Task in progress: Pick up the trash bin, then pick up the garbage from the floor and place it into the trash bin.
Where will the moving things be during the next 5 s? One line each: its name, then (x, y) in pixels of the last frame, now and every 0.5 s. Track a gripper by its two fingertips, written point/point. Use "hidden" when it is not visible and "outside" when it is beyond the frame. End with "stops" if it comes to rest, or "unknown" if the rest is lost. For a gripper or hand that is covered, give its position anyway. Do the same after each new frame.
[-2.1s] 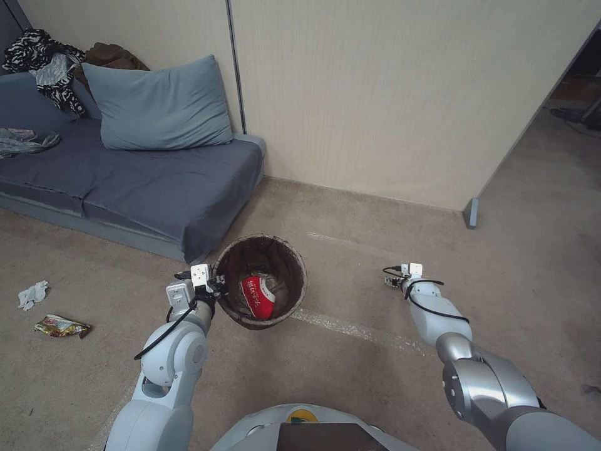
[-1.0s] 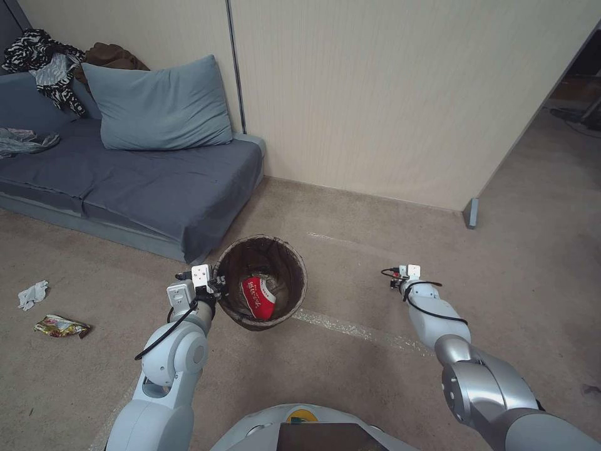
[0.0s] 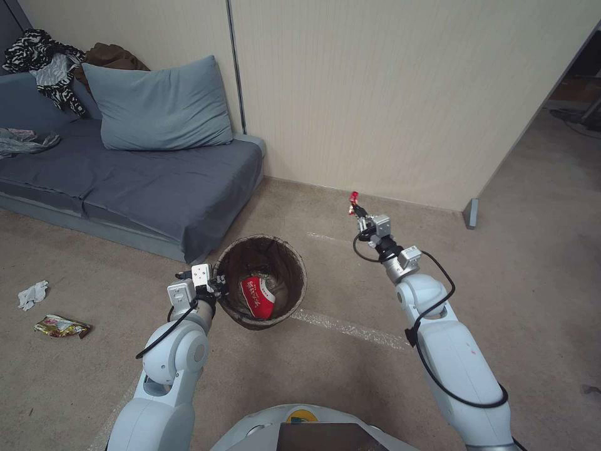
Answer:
small red wrapper: (353, 203) (307, 233) (287, 250) (276, 263) (279, 279) (280, 292) (277, 289) (274, 290) stops
robot's right gripper: (369, 213)/(369, 213) (310, 231)/(310, 231) (292, 245)/(292, 245) (281, 255)/(281, 255) (274, 261)/(270, 271) (284, 251)/(271, 281) (349, 191)/(316, 210) (398, 209)/(360, 215) (412, 227)/(371, 229) (417, 234)/(375, 235) (417, 231)/(375, 233)

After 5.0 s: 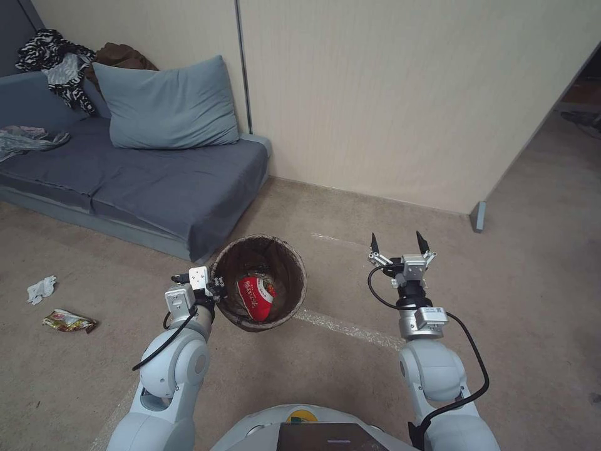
long gold snack wrapper: (69, 321) (95, 305) (121, 287) (144, 274) (168, 262) (189, 251) (210, 244) (237, 237) (268, 231) stops

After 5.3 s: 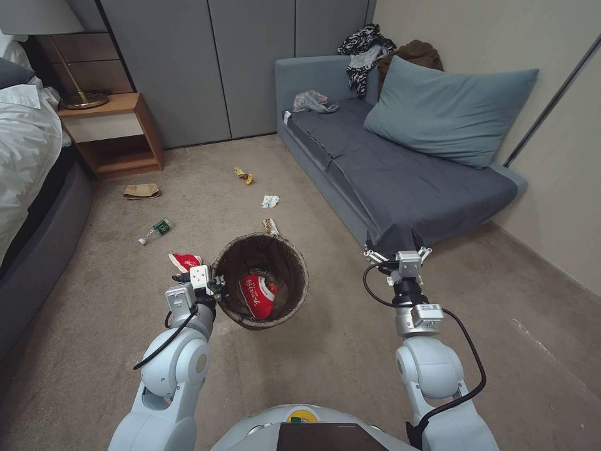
long gold snack wrapper: (272, 231) (293, 231) (328, 234) (334, 235) (339, 236) (339, 237) (343, 254) (348, 281) (355, 314) (360, 338) (362, 343)
robot's right gripper: (412, 228)/(369, 230) (412, 227)/(369, 229) (411, 227)/(369, 229) (409, 227)/(367, 230) (408, 229)/(366, 232) (410, 229)/(367, 232) (410, 229)/(368, 232) (409, 228)/(366, 231) (409, 228)/(367, 231) (411, 228)/(368, 230) (411, 249)/(371, 251)

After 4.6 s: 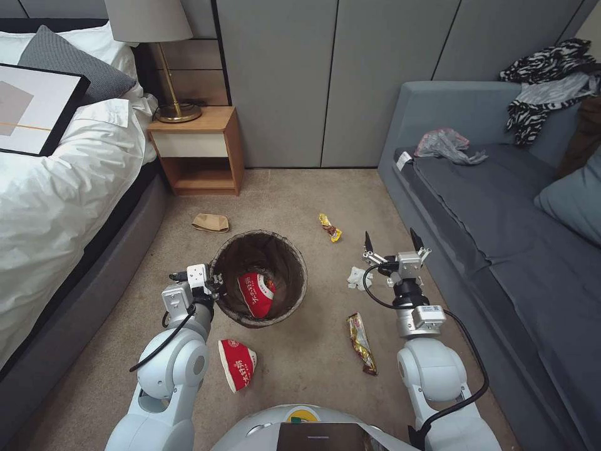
robot's right gripper: (411, 228)/(368, 231) (409, 259)/(371, 260) (401, 277)/(365, 282) (386, 305)/(354, 314) (384, 315)/(353, 323) (379, 319)/(350, 324) (380, 326)/(352, 331) (379, 327)/(353, 332) (365, 327)/(353, 330) (359, 328)/(358, 328) (361, 327)/(359, 328)

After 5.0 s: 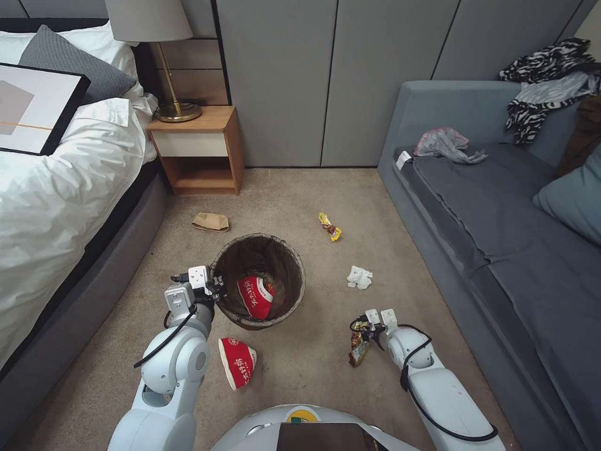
long gold snack wrapper: (361, 342) (362, 343) (363, 343) (363, 343) (369, 342) (378, 336) (378, 314) (370, 255) (343, 230) (303, 232) (281, 263)
robot's right gripper: (361, 327)/(359, 328) (368, 322)/(353, 326) (375, 322)/(349, 328) (370, 323)/(349, 328) (363, 325)/(356, 327) (360, 323)/(359, 324) (362, 294)/(362, 294) (362, 269)/(362, 269) (354, 210)/(354, 210) (297, 227)/(297, 227) (270, 264)/(270, 264)

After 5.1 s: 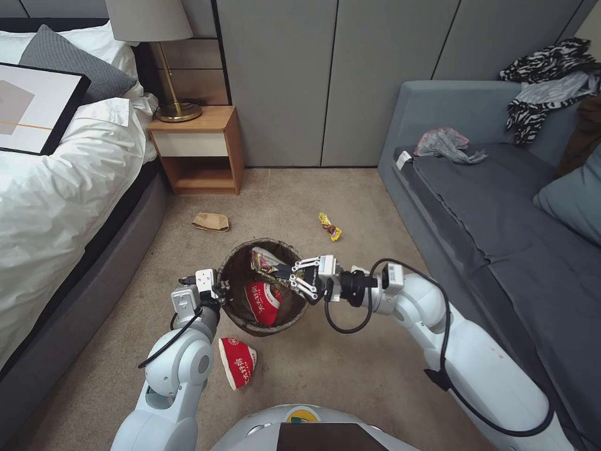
long gold snack wrapper: (276, 270) (269, 274) (263, 278) (262, 285) (264, 294) (265, 304) (261, 306) stops
robot's right gripper: (266, 271)/(266, 271) (259, 282)/(259, 282) (251, 281)/(251, 282) (249, 278)/(248, 282) (260, 269)/(251, 294) (284, 238)/(268, 274) (361, 177)/(326, 199) (405, 207)/(366, 213) (417, 232)/(377, 231) (427, 234)/(386, 232) (430, 235)/(389, 234)

